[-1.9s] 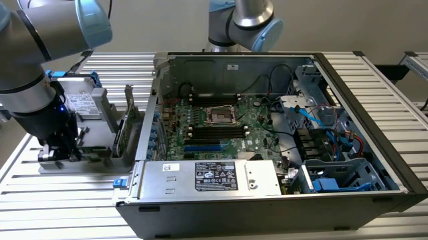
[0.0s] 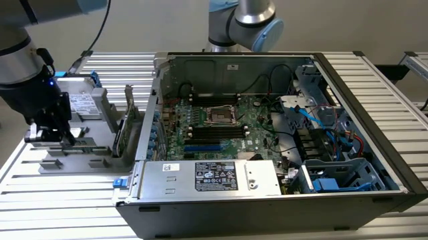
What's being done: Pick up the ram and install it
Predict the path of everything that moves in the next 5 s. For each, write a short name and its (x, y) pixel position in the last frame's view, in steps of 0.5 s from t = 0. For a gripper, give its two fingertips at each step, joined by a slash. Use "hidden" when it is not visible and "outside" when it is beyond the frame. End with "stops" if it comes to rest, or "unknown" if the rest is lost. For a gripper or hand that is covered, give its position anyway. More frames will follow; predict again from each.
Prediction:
green RAM stick: (63, 142) (62, 136) (64, 130) (69, 123) (78, 116) (87, 110) (94, 102) (105, 96) (117, 93) (130, 92) (145, 92)
gripper: (69, 143)/(68, 145) (69, 137)/(68, 139) (70, 131)/(70, 133) (76, 125)/(75, 126) (84, 119)/(84, 120) (94, 112)/(93, 113) (103, 104)/(102, 106) (113, 97)/(113, 98) (127, 94)/(126, 96) (140, 94)/(140, 95) (153, 94)/(153, 95)

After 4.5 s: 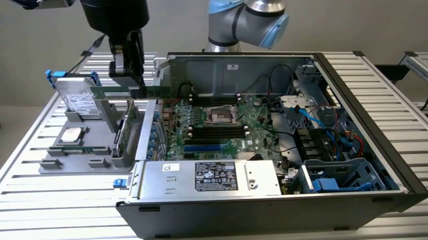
green RAM stick: (130, 92) (145, 92) (158, 92) (171, 93) (185, 94) (198, 96) (210, 98) (221, 99) (224, 97) (226, 94) (229, 91)
gripper: (140, 94)/(140, 95) (153, 94)/(153, 95) (167, 94)/(167, 95) (180, 95)/(180, 96) (193, 95)/(193, 97) (205, 96)/(206, 98) (218, 99)/(218, 101) (230, 101)/(230, 103) (238, 100)/(238, 101) (236, 96)/(237, 97) (234, 92)/(234, 93)

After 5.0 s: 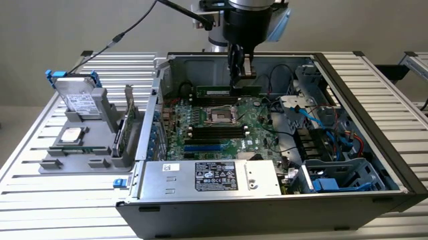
green RAM stick: (229, 91) (225, 90) (223, 89) (221, 89) (221, 89) (221, 90) (221, 91) (221, 92) (221, 95) (221, 97) (220, 101)
gripper: (234, 92)/(234, 93) (230, 90)/(230, 91) (227, 91)/(227, 92) (226, 90)/(227, 91) (226, 90)/(227, 91) (226, 90)/(227, 91) (226, 90)/(227, 91) (226, 93)/(226, 94) (226, 96)/(226, 97) (225, 99)/(226, 100) (225, 102)/(225, 103)

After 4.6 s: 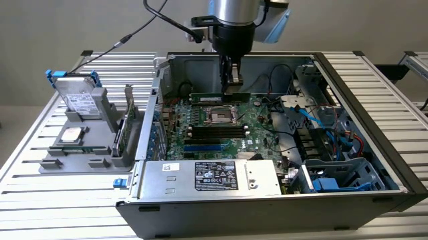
green RAM stick: (221, 98) (220, 102) (220, 107) (219, 110) (219, 113) (219, 116) (219, 119) (219, 121) (219, 123) stops
gripper: (225, 99)/(226, 100) (225, 102)/(225, 103) (224, 108)/(224, 109) (224, 111)/(224, 112) (223, 114)/(224, 115) (223, 117)/(224, 118) (223, 120)/(223, 121) (223, 123)/(223, 124) (223, 125)/(223, 126) (223, 126)/(223, 127) (223, 128)/(223, 129)

